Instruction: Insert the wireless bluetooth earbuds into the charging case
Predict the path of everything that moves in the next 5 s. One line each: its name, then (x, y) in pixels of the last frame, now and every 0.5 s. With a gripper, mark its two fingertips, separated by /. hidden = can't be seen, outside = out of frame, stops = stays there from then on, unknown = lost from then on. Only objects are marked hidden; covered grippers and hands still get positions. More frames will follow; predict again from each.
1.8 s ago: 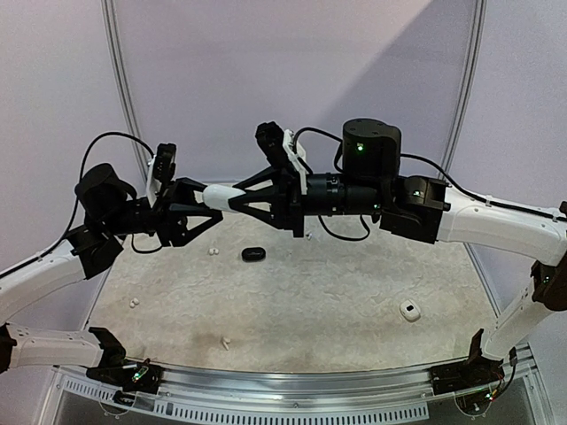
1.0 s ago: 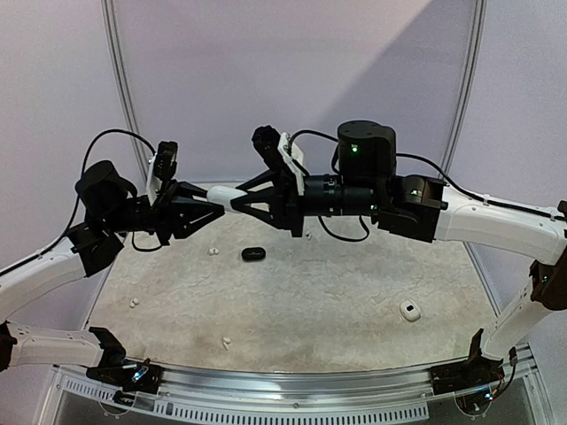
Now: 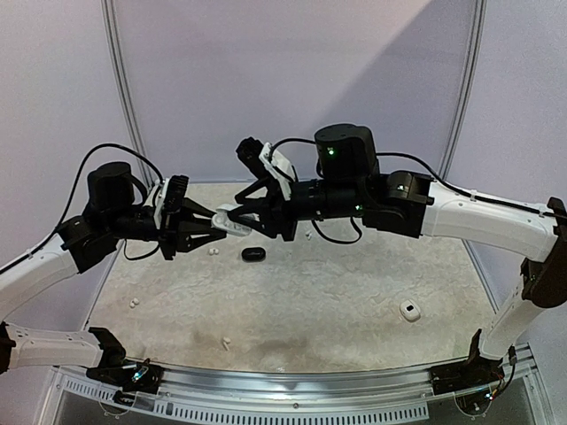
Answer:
white oblong charging case: (232, 220) (233, 217) (232, 211) (223, 205) (202, 203) (180, 207) (179, 212) (180, 215) (183, 217) (182, 209) (173, 211)
robot's left gripper: (226, 221)/(225, 232) (226, 220)/(225, 229) (228, 218)/(228, 225) (216, 211)/(219, 214) (201, 207)/(204, 209) (175, 215)/(179, 216) (173, 220)/(177, 220) (175, 222)/(179, 223) (178, 224)/(182, 225) (180, 219)/(184, 220) (149, 211)/(154, 211)
robot's right gripper: (230, 215)/(237, 200) (235, 209)/(245, 192) (234, 214)/(246, 192) (253, 180)/(272, 169) (270, 222)/(290, 213) (226, 309)/(237, 296) (215, 293)/(228, 281) (267, 238)/(281, 233) (259, 240)/(274, 234) (257, 245)/(272, 238) (260, 220)/(275, 212)

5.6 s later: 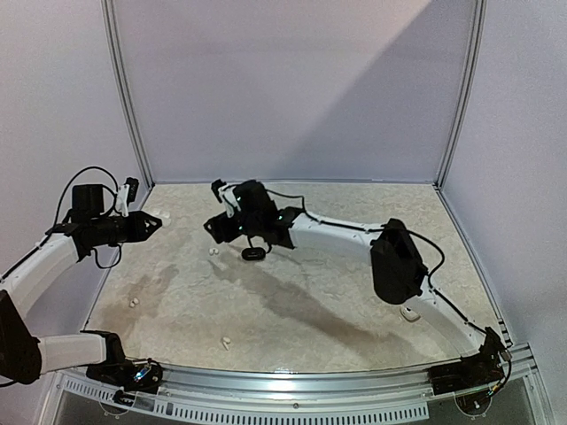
white oblong charging case: (159, 219) (162, 217) (163, 213) (165, 214) (164, 212) (166, 212) (186, 216) (198, 224) (199, 221) (201, 220) (206, 228)
white rounded earbud: (214, 251) hidden hidden hidden hidden hidden (301, 309) hidden hidden (318, 325) (318, 325)
robot's left gripper: (155, 223)/(160, 222) (158, 222)/(163, 221) (159, 218)/(163, 217) (160, 219)/(165, 218) (160, 218)/(164, 217) (163, 217)/(167, 217) (182, 221)/(185, 222) (193, 230)/(196, 232) (193, 226)/(196, 228) (193, 225)/(196, 227) (199, 231)/(201, 235)
robot's right gripper: (205, 227)/(225, 216) (206, 252)/(225, 240) (212, 247)/(225, 239) (208, 257)/(217, 251) (209, 260)/(212, 257) (216, 264)/(218, 261) (270, 297)/(273, 295) (304, 324)/(308, 323) (312, 326)/(323, 325) (314, 306)/(322, 304) (320, 315)/(325, 312)

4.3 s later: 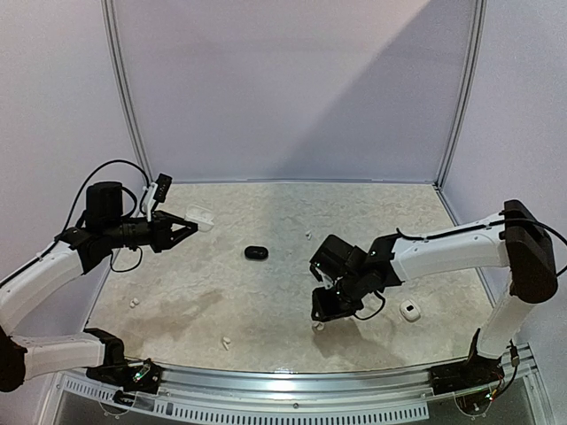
white oblong charging case: (199, 219) (204, 223) (206, 253) (206, 280) (207, 287) (207, 287) (207, 287) (208, 287) (213, 274) (222, 247) (226, 244)
white rounded earbud: (318, 325) (318, 325) (318, 325) (318, 325) (318, 325) (316, 326) (313, 327) (313, 326) (292, 298) (251, 242) (237, 235)
robot's left gripper: (193, 225)/(196, 227) (198, 229)/(200, 232) (199, 249)/(198, 257) (201, 282)/(196, 291) (201, 287)/(196, 296) (202, 287)/(197, 296) (202, 286)/(197, 295) (202, 287)/(197, 296) (209, 271)/(205, 279) (217, 240)/(215, 247) (220, 250)/(218, 258)
robot's right gripper: (313, 318)/(325, 315) (318, 307)/(323, 304) (320, 317)/(325, 313) (320, 321)/(325, 316) (316, 320)/(320, 315) (316, 324)/(321, 318) (315, 332)/(318, 329) (315, 331)/(317, 330) (290, 285)/(291, 284) (259, 223)/(259, 222) (240, 246)/(241, 245)

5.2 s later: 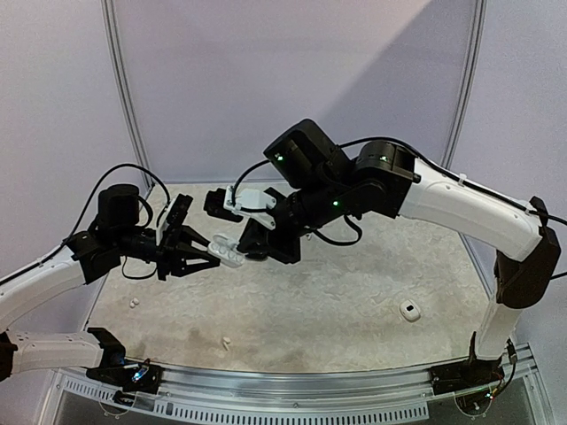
white oblong charging case: (227, 251) (227, 251) (229, 250) (226, 235) (218, 203) (210, 170) (206, 155) (204, 156) (215, 163) (235, 174) (253, 184)
white rounded earbud: (238, 248) (237, 253) (237, 253) (234, 239) (226, 205) (219, 170) (215, 155) (213, 156) (223, 162) (243, 173) (261, 183)
robot's left gripper: (221, 253)/(219, 261) (222, 254)/(220, 261) (223, 251)/(221, 259) (223, 245)/(222, 253) (216, 205)/(215, 210) (203, 166)/(202, 170) (203, 164)/(201, 168) (201, 161)/(199, 165) (197, 194)/(207, 225) (136, 263)/(151, 283) (113, 285)/(122, 289)
robot's right gripper: (239, 251)/(239, 250) (243, 260)/(243, 259) (242, 262)/(242, 256) (238, 252)/(240, 240) (263, 190)/(283, 163) (223, 186)/(236, 170) (213, 169)/(217, 162) (211, 167)/(214, 160) (220, 180)/(224, 174) (246, 184)/(250, 179) (261, 196)/(265, 190)

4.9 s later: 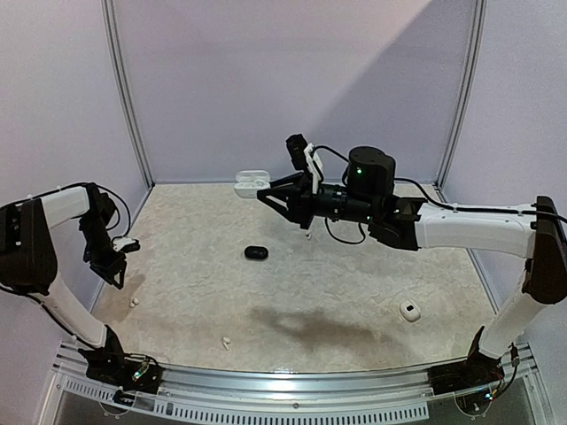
white oblong charging case: (252, 184) (257, 183) (258, 184) (258, 186) (255, 193) (243, 216) (233, 223) (230, 221) stops
white rounded earbud: (260, 183) (265, 182) (266, 183) (266, 185) (263, 191) (251, 216) (240, 223) (238, 221) (237, 220) (237, 218) hidden
white rounded earbud: (134, 303) (134, 303) (134, 303) (136, 305) (149, 277) (191, 196) (220, 203) (218, 215) (219, 221) (221, 222) hidden
robot's left gripper: (113, 284)/(122, 288) (120, 293)/(128, 296) (125, 301)/(132, 304) (133, 305)/(134, 306) (140, 285)/(141, 286) (188, 195)/(188, 196) (217, 206)/(217, 207) (213, 220)/(213, 221) (213, 222)/(213, 223) (214, 222)/(214, 229) (214, 210)/(214, 227)
robot's right gripper: (259, 195)/(263, 189) (265, 194)/(269, 188) (265, 195)/(269, 189) (266, 197)/(270, 191) (265, 201)/(268, 195) (252, 227)/(253, 218) (243, 232)/(243, 223) (239, 230)/(240, 221) stops

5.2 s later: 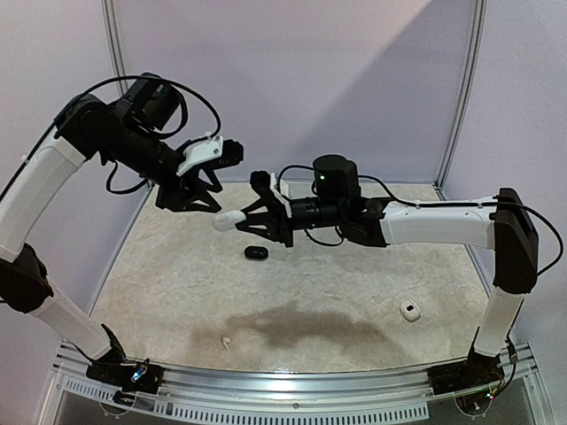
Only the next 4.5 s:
white oblong charging case: (229, 220) (271, 212) (305, 235) (320, 262) stops
white case with black spot: (410, 310) (410, 310) (410, 310) (410, 310) (410, 310) (410, 310) (410, 311) (382, 286) (311, 217) hidden
robot's left gripper: (219, 190)/(217, 209) (175, 191)/(189, 206) (161, 212)/(182, 224) (161, 210)/(182, 222) (161, 209)/(182, 221) (161, 210)/(181, 222) (161, 210)/(181, 222) (162, 210)/(182, 222) (179, 197)/(194, 206) (211, 172)/(225, 185)
robot's right gripper: (237, 227)/(238, 218) (253, 210)/(256, 204) (321, 256)/(326, 259) (317, 248)/(344, 261) (379, 274)/(412, 263) (397, 323)/(425, 310) (400, 322)/(425, 311) (402, 315)/(415, 309) (299, 215)/(311, 199) (235, 201)/(246, 182)

